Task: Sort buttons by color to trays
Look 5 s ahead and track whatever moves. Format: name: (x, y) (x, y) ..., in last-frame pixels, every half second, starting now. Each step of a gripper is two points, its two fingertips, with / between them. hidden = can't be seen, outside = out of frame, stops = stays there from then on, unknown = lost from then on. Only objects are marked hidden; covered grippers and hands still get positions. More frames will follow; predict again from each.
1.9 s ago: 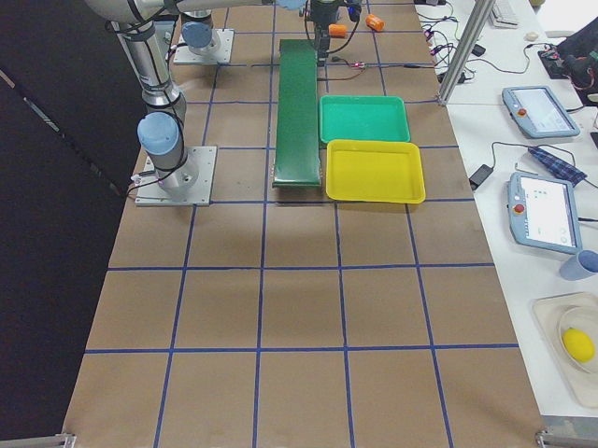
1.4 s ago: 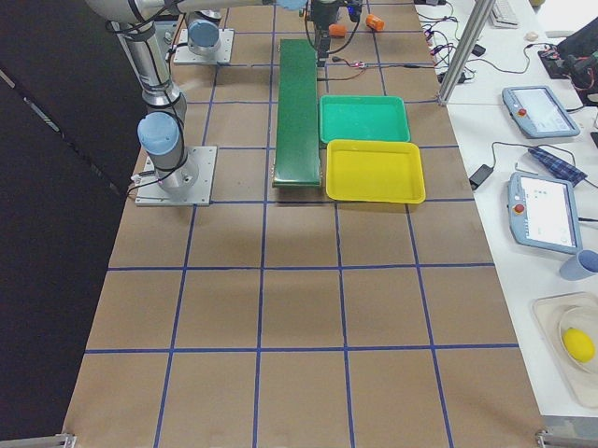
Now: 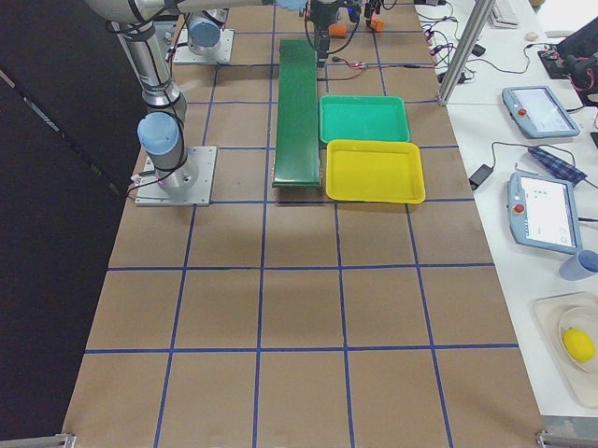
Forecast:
orange cylinder with white print: (375, 21) (375, 21) (374, 21) (360, 25) (335, 31) (311, 37) (304, 42) (297, 48) (295, 51) (295, 54) (295, 56)
robot's left gripper: (375, 18)/(367, 27) (374, 21)/(365, 29) (373, 23)/(365, 30) (361, 20)/(358, 24) (335, 25)/(329, 29) (309, 36)/(300, 39) (298, 43)/(289, 46) (311, 29)/(295, 35) (323, 9)/(312, 16) outside/(338, 3) (346, 4)/(340, 12)

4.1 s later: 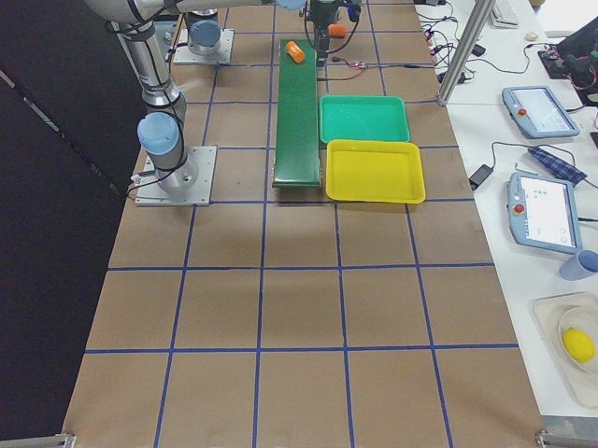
orange cylinder with white print: (295, 51) (295, 54) (295, 57) (295, 59) (295, 62) (295, 64) (295, 66) (295, 69) (295, 71) (295, 74) (295, 77)
robot's left gripper: (328, 4)/(318, 12) outside/(341, 4) (345, 6)/(339, 14) (340, 14)/(335, 21) (337, 18)/(331, 25) (332, 21)/(327, 28) (332, 17)/(328, 23) (330, 13)/(329, 21) (309, 31)/(310, 40) (300, 45)/(302, 55) (313, 27)/(314, 38)

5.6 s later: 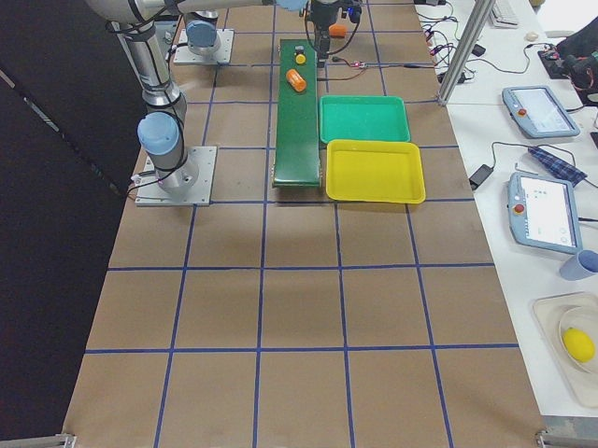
orange cylinder with white print: (295, 80) (296, 83) (297, 86) (297, 89) (297, 92) (297, 95) (297, 98) (297, 101) (298, 104) (298, 107) (298, 110)
plain orange cylinder: (336, 31) (336, 31) (336, 31) (336, 31) hidden hidden hidden (296, 50) (296, 53) (296, 56) (296, 59)
yellow push button: (300, 56) (300, 58) (300, 61) (300, 63) (300, 66) (300, 69) (300, 72) (300, 75) (300, 78) (300, 80) (300, 83)
robot's left gripper: (343, 11)/(342, 21) (351, 20)/(347, 29) (343, 25)/(341, 34) (337, 29)/(335, 37) (332, 33)/(331, 38) (324, 22)/(321, 27) (299, 38)/(292, 41) (296, 52)/(288, 55) (307, 39)/(292, 47) (316, 7)/(307, 14) (318, 1)/(313, 8)

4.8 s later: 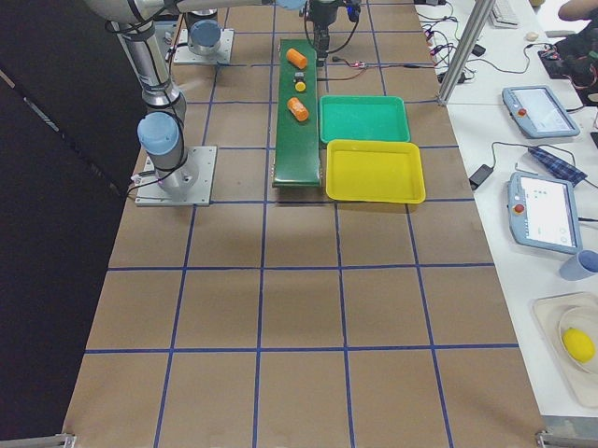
orange cylinder with white print: (298, 109) (298, 113) (298, 116) (298, 119) (298, 122) (298, 126) (298, 130) (298, 133) (298, 135) (298, 139) (298, 142)
plain orange cylinder: (296, 58) (296, 61) (296, 63) (296, 66) (296, 69) (296, 72) (296, 75) (296, 78) (296, 80) (296, 83) (296, 86)
yellow push button: (300, 82) (300, 86) (300, 89) (300, 92) (300, 95) (300, 97) (300, 101) (300, 104) (300, 106) (300, 110) (300, 113)
robot's left gripper: (316, 0)/(310, 7) (319, 3)/(315, 11) (324, 7)/(320, 16) (325, 14)/(321, 23) (323, 18)/(318, 26) (316, 23)/(311, 31) (318, 21)/(314, 28) (315, 19)/(314, 26) (302, 37)/(303, 46) (298, 40)/(300, 51) (313, 20)/(314, 29)
robot's right gripper: (317, 49)/(319, 66) (314, 47)/(317, 65) (312, 47)/(315, 64) (311, 47)/(314, 64) (306, 43)/(308, 60) (292, 44)/(295, 62) (286, 49)/(294, 66) (280, 57)/(297, 72) (280, 75)/(302, 85) (278, 80)/(301, 89) (276, 82)/(300, 91)

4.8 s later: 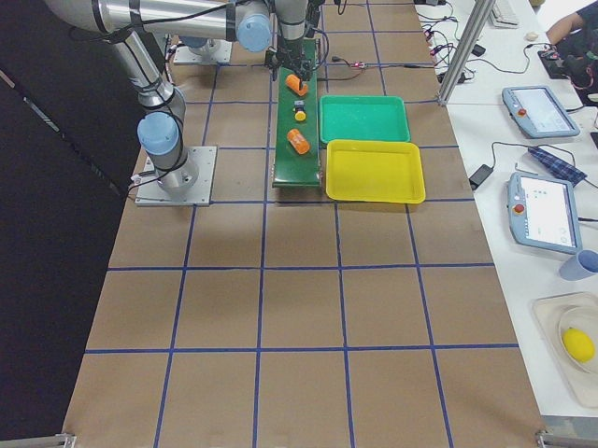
orange cylinder with white print: (298, 141) (298, 144) (298, 148) (298, 151) (298, 155) (298, 159) (298, 163) (298, 167) (298, 171) (305, 190) (312, 209)
plain orange cylinder: (296, 85) (297, 88) (297, 92) hidden hidden hidden hidden hidden (295, 107) (296, 112) (296, 116)
yellow push button: (300, 112) (300, 115) (300, 118) (300, 121) (300, 125) (300, 128) (300, 131) (299, 133) (299, 135) (318, 149) (338, 164)
robot's left gripper: (307, 27)/(309, 37) (320, 12)/(319, 20) (314, 6)/(313, 13) (313, 11)/(312, 18) (313, 17)/(312, 24) (311, 20)/(310, 27) (308, 24)/(306, 31) (309, 21)/(306, 29) (309, 21)/(306, 30) (307, 24)/(303, 31) (308, 26)/(306, 30)
robot's right gripper: (276, 81)/(300, 89) (276, 84)/(300, 94) (288, 99)/(312, 104) (282, 114)/(306, 119) (283, 126)/(307, 129) (283, 127)/(307, 130) (284, 130)/(306, 133) (288, 135)/(304, 137) (295, 135)/(304, 136) (326, 133)/(335, 134) (342, 151)/(352, 152)

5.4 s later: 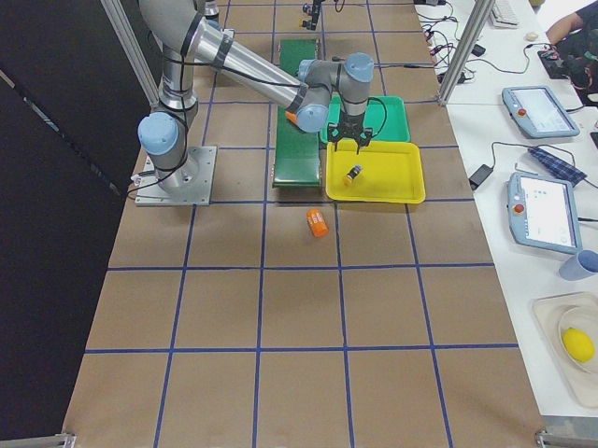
plain orange cylinder: (296, 119) (297, 121) (299, 124) (300, 127) (300, 130) (299, 134) (299, 137) (299, 140) (299, 144) (299, 148) (299, 151)
robot's left gripper: (312, 28)/(312, 33) (311, 43)/(312, 48) (310, 42)/(312, 50) (320, 13)/(322, 21) (322, 5)/(319, 14) (315, 11)/(309, 17) (316, 15)/(308, 21) (316, 14)/(308, 21) (312, 15)/(308, 18) (316, 15)/(313, 19) (313, 27)/(313, 31)
robot's right gripper: (338, 150)/(357, 153) (322, 136)/(347, 140) (298, 128)/(323, 131) (290, 127)/(316, 129) (288, 123)/(313, 126) (285, 126)/(310, 129) stops

